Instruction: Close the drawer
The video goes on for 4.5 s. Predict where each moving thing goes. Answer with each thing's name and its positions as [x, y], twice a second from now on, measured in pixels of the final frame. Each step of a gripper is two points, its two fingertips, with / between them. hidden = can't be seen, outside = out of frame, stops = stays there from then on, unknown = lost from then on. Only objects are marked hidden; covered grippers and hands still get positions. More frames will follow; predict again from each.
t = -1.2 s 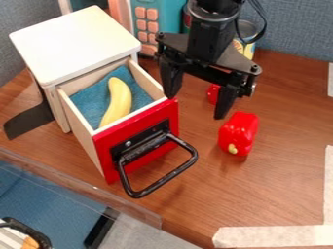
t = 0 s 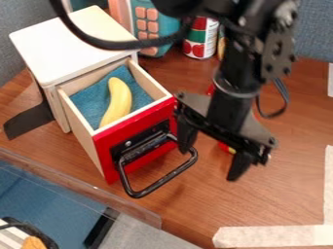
red-front wooden drawer: [118, 116] [118, 116] [118, 116] [109, 109] [99, 97] [90, 87] [85, 81] [81, 75] stops
yellow banana: [118, 103] [118, 103] [118, 103] [112, 97] [102, 87] [95, 78] hidden hidden hidden hidden
black robot gripper: [184, 152]/[232, 179] [184, 191]/[230, 222] [171, 203]/[215, 232] [153, 203]/[194, 227] [139, 190]/[180, 210] [128, 176]/[168, 192] [119, 165]/[158, 177] [114, 156]/[152, 167] [122, 161]/[161, 175] [130, 165]/[171, 182]

